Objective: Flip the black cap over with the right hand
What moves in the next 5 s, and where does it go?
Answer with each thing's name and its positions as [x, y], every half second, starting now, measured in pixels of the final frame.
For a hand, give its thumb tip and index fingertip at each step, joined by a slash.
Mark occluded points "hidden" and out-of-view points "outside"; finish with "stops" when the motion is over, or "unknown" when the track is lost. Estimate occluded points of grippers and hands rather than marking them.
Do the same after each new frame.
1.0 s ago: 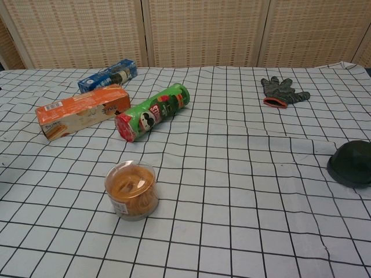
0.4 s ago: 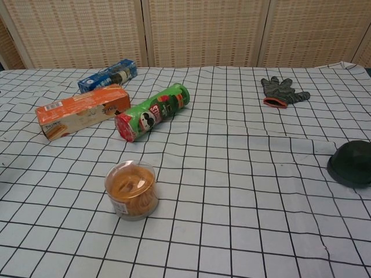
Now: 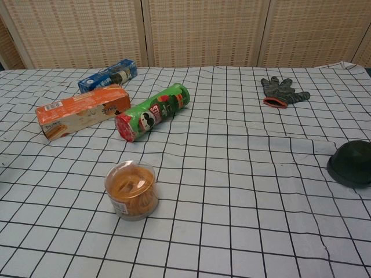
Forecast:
black dice cup cover: [354, 162] [354, 162] [356, 164] [357, 163] [349, 138] [352, 116] hidden [359, 108] [359, 108] [370, 123] [370, 126]
black round tray: [352, 170] [352, 170] [353, 173] [353, 170] [344, 147] [345, 125] [366, 127] [352, 116] [352, 113] [370, 129] [366, 132]
black robot hand: outside [370, 184]/[344, 138] [368, 187]/[335, 141] [360, 186]/[339, 144] [347, 165]/[333, 124] [348, 146]/[337, 103] outside [357, 137]/[345, 93] [355, 133]/[347, 89] [370, 147]/[361, 106] [370, 151]/[356, 111]

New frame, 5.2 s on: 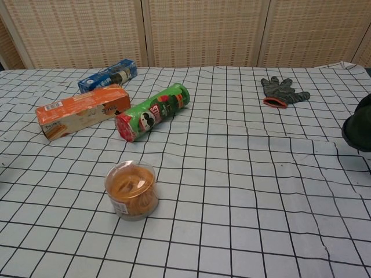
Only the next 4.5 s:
black dice cup cover: [370, 127] [349, 123] [343, 142] [337, 151] [331, 149] [331, 149] [336, 141] [339, 135] hidden hidden
black round tray: [365, 134] [342, 132] [337, 149] [333, 159] [327, 160] stops
black robot hand: [370, 152]/[354, 113] [348, 152]/[332, 109] [342, 168]/[326, 127] [346, 172]/[328, 125] [357, 163]/[337, 105] [352, 159]/[333, 121] [351, 148]/[344, 123] [352, 140]/[353, 121] outside outside

